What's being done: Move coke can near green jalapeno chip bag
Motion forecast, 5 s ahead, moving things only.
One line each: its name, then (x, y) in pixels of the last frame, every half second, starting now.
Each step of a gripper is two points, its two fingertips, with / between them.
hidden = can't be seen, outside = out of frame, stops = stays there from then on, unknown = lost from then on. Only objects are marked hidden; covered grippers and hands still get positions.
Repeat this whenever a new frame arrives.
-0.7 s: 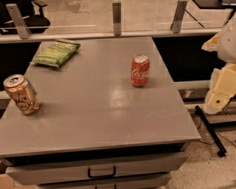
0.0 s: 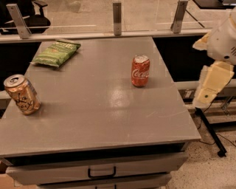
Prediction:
red Coca-Cola can: (140, 71) (140, 71) (140, 71) (140, 71) (140, 71) (138, 66) (135, 61) (133, 57) (121, 53) (105, 46) (90, 40)
robot gripper with yellow fingers: (198, 105)/(194, 46) (175, 92)/(181, 47) (152, 79)/(167, 47) (144, 76)/(156, 53) (137, 75)/(146, 60) (134, 69)/(142, 55) (131, 62)/(138, 51) (128, 58)/(135, 48) (116, 54)/(123, 44) (99, 46)/(106, 37) (84, 40)/(91, 32)

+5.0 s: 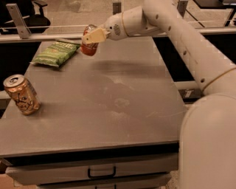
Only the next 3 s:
red Coca-Cola can: (90, 40) (83, 47) (78, 52) (75, 53) stops
robot gripper with yellow fingers: (84, 40)/(91, 32) (76, 46)/(84, 38) (70, 50)/(78, 42) (66, 55)/(75, 43) (63, 56)/(74, 42) (68, 54)/(79, 41) (86, 51)/(94, 41)

